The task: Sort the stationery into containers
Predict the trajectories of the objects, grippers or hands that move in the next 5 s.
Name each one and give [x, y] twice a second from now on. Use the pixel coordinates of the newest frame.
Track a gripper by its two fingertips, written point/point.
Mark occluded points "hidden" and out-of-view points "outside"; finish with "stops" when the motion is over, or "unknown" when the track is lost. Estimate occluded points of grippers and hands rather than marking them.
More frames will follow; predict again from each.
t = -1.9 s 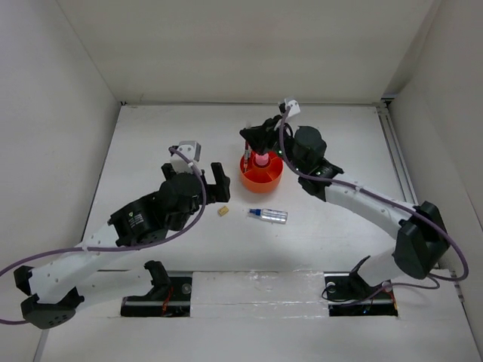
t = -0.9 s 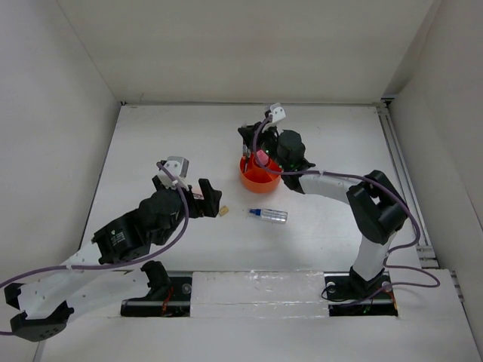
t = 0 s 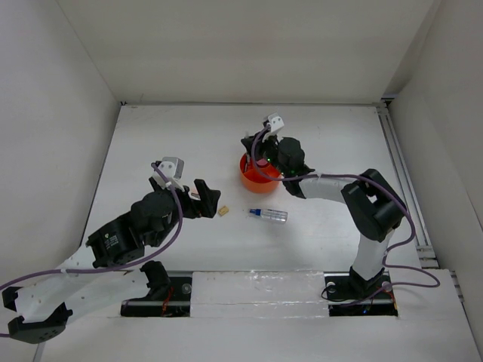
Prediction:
robot's left gripper: [190, 187]/[220, 191] [189, 187]/[219, 191] [189, 186]/[220, 189] [209, 192]/[239, 191] [209, 200]/[236, 198] [214, 210]/[236, 209] [219, 210]/[235, 209] [225, 212]/[237, 213] [231, 208]/[238, 208] [233, 208]/[236, 208] [232, 196]/[235, 196]
robot's right gripper: [242, 139]/[244, 138] [238, 145]/[252, 136] [232, 135]/[254, 123] [275, 148]/[302, 137] [266, 179]/[288, 163] [261, 185]/[281, 168] [262, 186]/[281, 169] [260, 188]/[279, 171] [260, 188]/[279, 171] [262, 188]/[280, 170] [274, 174]/[295, 162]

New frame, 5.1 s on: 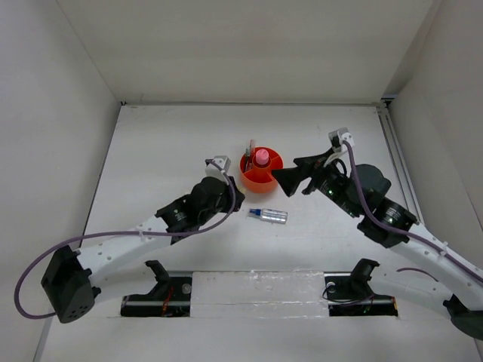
small tan eraser: hidden [254, 195] hidden hidden hidden [248, 186] [246, 185] [247, 172] [264, 147] [275, 139] [273, 145]
robot's left gripper: [239, 195]/[243, 195] [251, 197]/[254, 199] [252, 193]/[255, 195] [251, 190]/[254, 192] [250, 190]/[253, 192] [247, 188]/[251, 191] [241, 184]/[258, 194] [234, 182]/[260, 195] [219, 182]/[249, 186] [200, 188]/[230, 189] [203, 189]/[234, 191]
robot's right gripper: [272, 170]/[293, 160] [258, 176]/[276, 166] [254, 179]/[265, 172] [250, 185]/[259, 179] [250, 187]/[254, 184] [248, 186]/[250, 185] [245, 184]/[247, 183] [246, 170]/[248, 169] [265, 146]/[267, 144] [274, 138]/[276, 136] [272, 146]/[273, 145]

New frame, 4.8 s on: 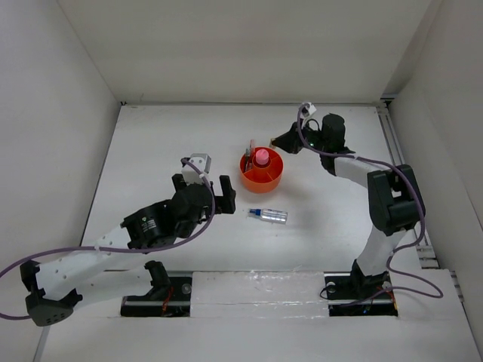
pink and white mini stapler: hidden hidden hidden hidden hidden [194, 195] [194, 195] [194, 196] [191, 198] [190, 197] [200, 173]
robot's left gripper: [203, 189]/[234, 191] [202, 187]/[233, 190] [203, 187]/[234, 190] [201, 186]/[231, 189] [198, 189]/[229, 188] [167, 186]/[189, 167] [181, 196]/[199, 175] [183, 207]/[198, 188] [183, 203]/[190, 194] [182, 198]/[186, 193] [202, 165]/[207, 161]
robot's right gripper: [272, 142]/[274, 141] [273, 146]/[274, 145] [268, 149]/[269, 148] [266, 153]/[270, 150] [272, 138]/[286, 130] [268, 136]/[288, 128] [258, 156]/[277, 144] [253, 166]/[271, 152] [252, 171]/[270, 155] [250, 174]/[267, 158] [246, 184]/[261, 171]

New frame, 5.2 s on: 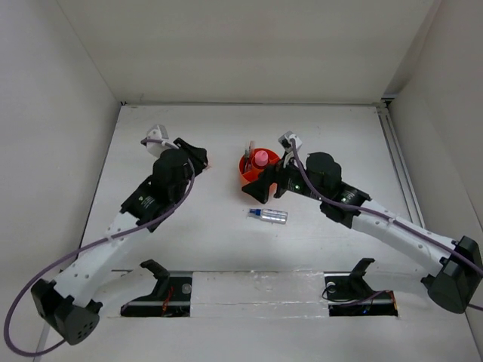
pink and white mini stapler: [205, 163] [212, 165] hidden hidden [231, 166] [292, 154] [292, 157] [284, 157] [278, 161] [277, 164] [276, 166]
robot's left gripper: [197, 154]/[203, 150] [205, 155]/[212, 153] [209, 152]/[215, 151] [209, 152]/[216, 150] [193, 151]/[220, 142] [170, 163]/[198, 151] [170, 169]/[199, 158] [170, 169]/[199, 159] [171, 169]/[200, 159] stops
robot's right gripper: [242, 188]/[257, 176] [210, 181]/[225, 172] [205, 166]/[214, 160] [207, 163]/[211, 160] [226, 174]/[231, 170] [290, 159]/[297, 160] [286, 161]/[293, 163] [280, 162]/[286, 164] [274, 164]/[280, 167] [274, 168]/[280, 171] [273, 170]/[279, 172]

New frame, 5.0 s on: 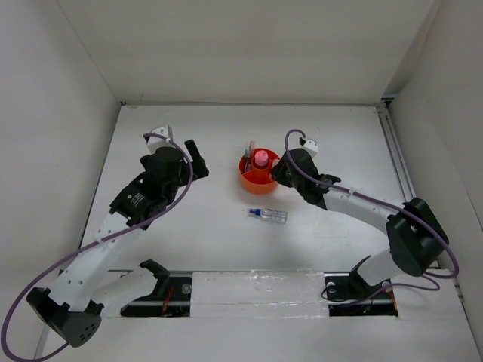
clear bottle with blue cap: [268, 216] [268, 216] [268, 216] [268, 216] [268, 216] [268, 216] [268, 216] [269, 220] [269, 223] stops
robot's left gripper: [174, 170]/[203, 161] [175, 170]/[204, 162] [176, 170]/[205, 162] [190, 187]/[216, 178] [195, 189]/[221, 179] [196, 182]/[224, 177] [197, 179]/[224, 176] stops
robot's right gripper: [273, 170]/[279, 172] [270, 168]/[280, 172] [268, 165]/[283, 171] [268, 173]/[291, 172] [268, 216]/[289, 208] [259, 225]/[276, 213] [255, 223]/[272, 209] [257, 226]/[272, 211] [258, 224]/[273, 210] [262, 229]/[277, 216] [268, 231]/[276, 224]

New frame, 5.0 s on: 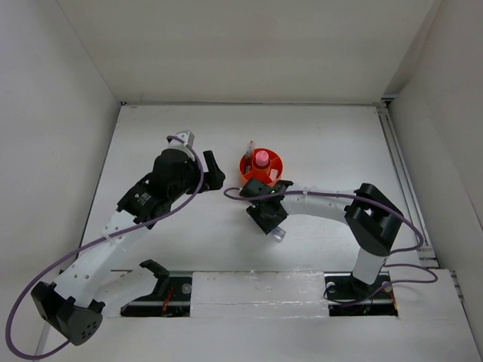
clear bottle with blue cap: [269, 227] [268, 228] [258, 220] [246, 198] [235, 192] [231, 195] [230, 192] [229, 189] [230, 168] [257, 165] [258, 169]
robot's left gripper: [196, 178]/[224, 175] [177, 180]/[204, 169] [169, 174]/[194, 161] [203, 169]/[222, 174] [225, 171]/[238, 182] [232, 175]/[238, 180] [234, 177]/[237, 181] [231, 173]/[234, 176] [228, 153]/[234, 153] [256, 153]/[262, 154] [250, 151]/[257, 151]
robot's right gripper: [268, 231]/[276, 224] [267, 233]/[274, 227] [256, 225]/[264, 220] [245, 195]/[250, 190] [233, 202]/[235, 196] [229, 206]/[230, 200] [229, 202]/[230, 196] [229, 205]/[230, 193] [244, 200]/[253, 185] [286, 182]/[305, 172] [292, 188]/[312, 179]

